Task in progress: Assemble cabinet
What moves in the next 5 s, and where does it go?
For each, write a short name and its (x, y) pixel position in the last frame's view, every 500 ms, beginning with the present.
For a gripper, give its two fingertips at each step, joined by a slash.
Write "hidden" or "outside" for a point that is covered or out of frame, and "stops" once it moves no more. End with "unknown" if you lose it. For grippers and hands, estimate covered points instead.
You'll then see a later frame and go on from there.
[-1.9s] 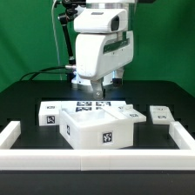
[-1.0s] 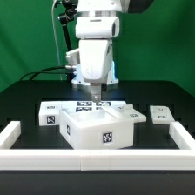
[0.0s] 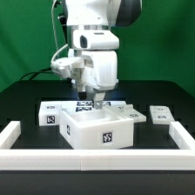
white cabinet body: (96, 128) (96, 128) (96, 128) (96, 128) (93, 127) (101, 129) (115, 131) (138, 135) (148, 137) stops
gripper: (96, 108)/(82, 101) (97, 110)/(83, 103) (99, 118)/(86, 109) (97, 120)/(87, 112) (93, 117)/(90, 114) (94, 116)/(94, 116) (118, 120)/(118, 120) (142, 123)/(142, 123) (154, 125)/(153, 125) (155, 129)/(150, 121) (156, 108)/(149, 99)

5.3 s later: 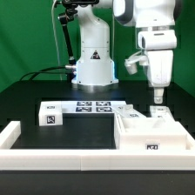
white cabinet door: (161, 115) (161, 115) (161, 115) (161, 115) (160, 114) (152, 107) (146, 105) (148, 107) (150, 108) (149, 107) (151, 110)
gripper: (159, 102)/(153, 95) (163, 111)/(160, 102) (161, 116)/(158, 107) (161, 115)/(159, 110) (160, 113)/(160, 113) (149, 102)/(148, 101) (144, 102)/(143, 101) (148, 106)/(148, 105) (148, 106)/(148, 105) (148, 105)/(147, 104) (150, 107)/(149, 106)

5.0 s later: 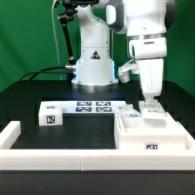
white cabinet door: (151, 110) (154, 111) (157, 114) (159, 117) (161, 121) (162, 124) stops
gripper: (150, 107)/(149, 106) (150, 107)/(150, 106) (155, 111)/(154, 110) (158, 116)/(157, 115) (159, 120)/(159, 119) (160, 121)/(159, 120) (164, 121)/(160, 115) (161, 103)/(161, 97) (154, 88)/(158, 84) (156, 89)/(155, 86) (155, 90)/(148, 88)

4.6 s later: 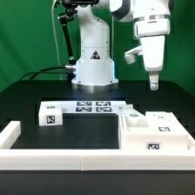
white cabinet door: (127, 113) (127, 113) (127, 113) (127, 113) (127, 113) (127, 113) (127, 113) (128, 113) (127, 109) (127, 101) (127, 98)
gripper: (155, 89)/(154, 86) (153, 91)/(144, 89) (156, 94)/(142, 91) (148, 96)/(133, 93) (138, 104)/(125, 99) (137, 111)/(125, 105) (134, 112)/(127, 108) (131, 110)/(130, 110) (130, 109)/(129, 108) (131, 94)/(130, 94) (130, 93)/(130, 93)

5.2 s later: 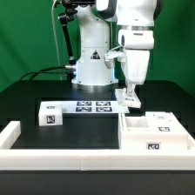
white cabinet door: (127, 98) (129, 99) (129, 100) (126, 101) (127, 103) (130, 105) (128, 107) (127, 108) (127, 109) (128, 111) (131, 116)
gripper: (131, 94)/(130, 93) (131, 94)/(131, 94) (133, 94)/(133, 94) (127, 97)/(127, 96) (131, 98)/(131, 97) (133, 100)/(133, 99) (129, 102)/(129, 102) (130, 104)/(129, 103) (129, 104)/(129, 104) (130, 107)/(129, 106) (134, 112)/(133, 111)

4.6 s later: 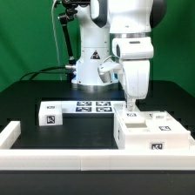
white cabinet door: (129, 113) (132, 117) (134, 121) (136, 124) stops
gripper: (131, 108)/(130, 108) (135, 113)/(134, 112) (136, 116)/(135, 115) (138, 121)/(137, 120) (140, 119)/(138, 115) (138, 109)/(132, 102) (136, 92)/(139, 89) (142, 93)/(144, 90) (133, 95)/(145, 91) (127, 98)/(150, 93) (124, 107)/(154, 102)

